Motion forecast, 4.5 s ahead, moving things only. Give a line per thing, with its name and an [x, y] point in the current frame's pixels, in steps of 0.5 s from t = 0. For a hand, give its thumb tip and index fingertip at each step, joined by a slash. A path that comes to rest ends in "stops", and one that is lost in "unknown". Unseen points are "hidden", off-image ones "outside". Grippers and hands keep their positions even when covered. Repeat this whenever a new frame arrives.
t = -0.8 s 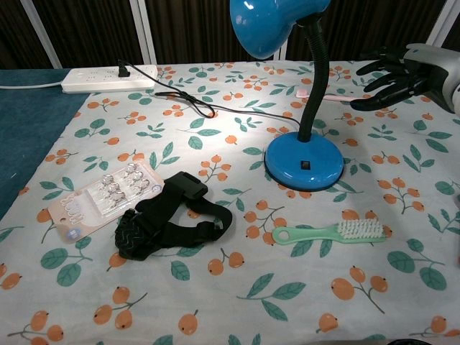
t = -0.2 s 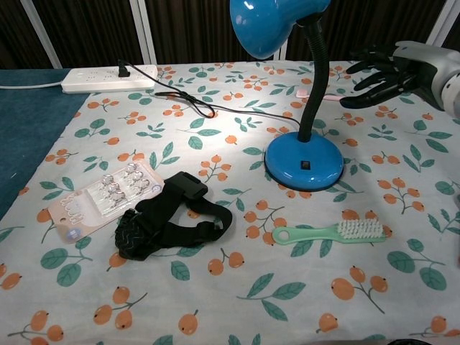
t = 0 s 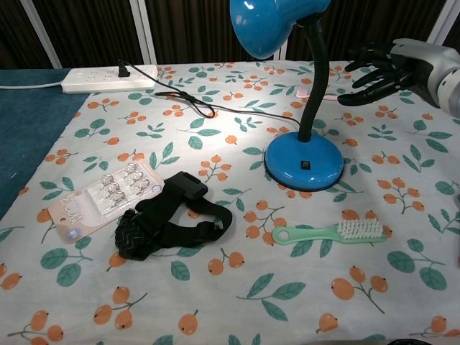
five-fingered robot hand: [338, 99]/[348, 52] [346, 119]/[350, 67] [367, 145]/[357, 94] [376, 182]/[348, 140] [349, 197]/[323, 157] [336, 197]/[310, 161] [330, 198]/[305, 162] [327, 198]/[303, 164] [331, 190]/[307, 163] [384, 139]/[366, 75]

